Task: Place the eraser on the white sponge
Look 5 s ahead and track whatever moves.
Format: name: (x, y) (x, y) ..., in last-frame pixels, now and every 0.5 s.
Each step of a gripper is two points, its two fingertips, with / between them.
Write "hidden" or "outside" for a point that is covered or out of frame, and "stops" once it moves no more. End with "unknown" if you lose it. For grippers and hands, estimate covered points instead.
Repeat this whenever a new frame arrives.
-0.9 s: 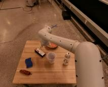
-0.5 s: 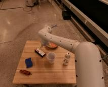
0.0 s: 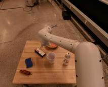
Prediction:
black eraser with white label: (40, 53) (40, 53) (40, 53) (40, 53) (40, 53) (40, 53) (40, 53) (39, 52) (35, 53) (30, 58) (27, 61)
robot's right gripper: (49, 47)/(39, 50) (49, 47)/(39, 50) (49, 47)/(39, 50) (48, 48)/(38, 50) (45, 49)/(35, 53) (43, 51)/(33, 55) (41, 52)/(35, 55) (39, 52)/(37, 53) (35, 52)/(33, 53) (30, 57)/(28, 59) (27, 60)/(23, 65)

